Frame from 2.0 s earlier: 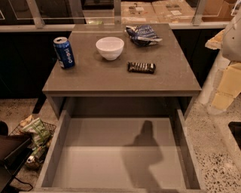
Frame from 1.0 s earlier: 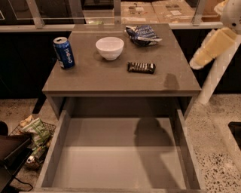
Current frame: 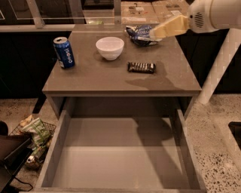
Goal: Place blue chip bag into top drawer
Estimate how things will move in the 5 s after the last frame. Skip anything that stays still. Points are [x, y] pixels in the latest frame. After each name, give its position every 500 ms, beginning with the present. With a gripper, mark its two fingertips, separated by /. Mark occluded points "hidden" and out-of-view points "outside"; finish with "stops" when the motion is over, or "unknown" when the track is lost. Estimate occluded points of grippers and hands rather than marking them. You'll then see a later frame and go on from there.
robot gripper with yellow fingers: [151, 35]/[181, 0] [149, 27]/[173, 0] [147, 26]/[169, 0] [139, 29]/[162, 10] [130, 32]/[155, 20] [129, 33]/[154, 21] [125, 34]/[151, 22] [125, 34]/[150, 22] [124, 34]/[148, 23] [127, 37]/[150, 25] [131, 38]/[148, 27]

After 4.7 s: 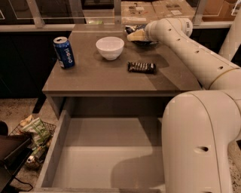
blue chip bag: [142, 35] [139, 33] [138, 32] [138, 32] [138, 32] [137, 31] [141, 20] [148, 6] [159, 2] [172, 1] [182, 2]
robot gripper with yellow fingers: [128, 38]/[150, 26] [133, 38]/[148, 27] [137, 37]/[145, 30] [140, 35]/[143, 32] [140, 35]/[143, 32] [140, 32]/[142, 29] [145, 21]/[147, 18] [153, 6]/[155, 4] [164, 1]/[167, 0] [178, 0]/[180, 0] [194, 1]/[197, 0]

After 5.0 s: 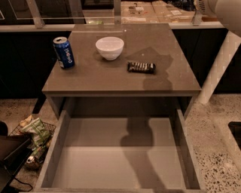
blue chip bag: [182, 2] [185, 11] [187, 31] [188, 55] [187, 63] [176, 80] [170, 93] [166, 107] [164, 120] [157, 127] [139, 136]
robot gripper with yellow fingers: [194, 1]/[197, 0] [198, 10]/[202, 8] [201, 32]/[206, 28] [202, 59]/[208, 54] [201, 67]/[208, 62] [190, 84]/[196, 80] [185, 96]/[191, 91] [183, 110]/[189, 105] [181, 122]/[186, 116] [173, 128]/[178, 122] [151, 136]/[155, 130]

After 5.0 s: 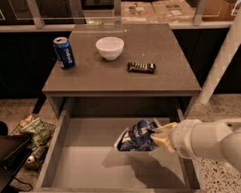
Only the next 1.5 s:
blue chip bag: [139, 136] [143, 147] [148, 158] [151, 165]
robot gripper with yellow fingers: [151, 136]/[155, 130] [149, 139]/[155, 130] [147, 142]/[156, 129] [145, 144]/[157, 128]

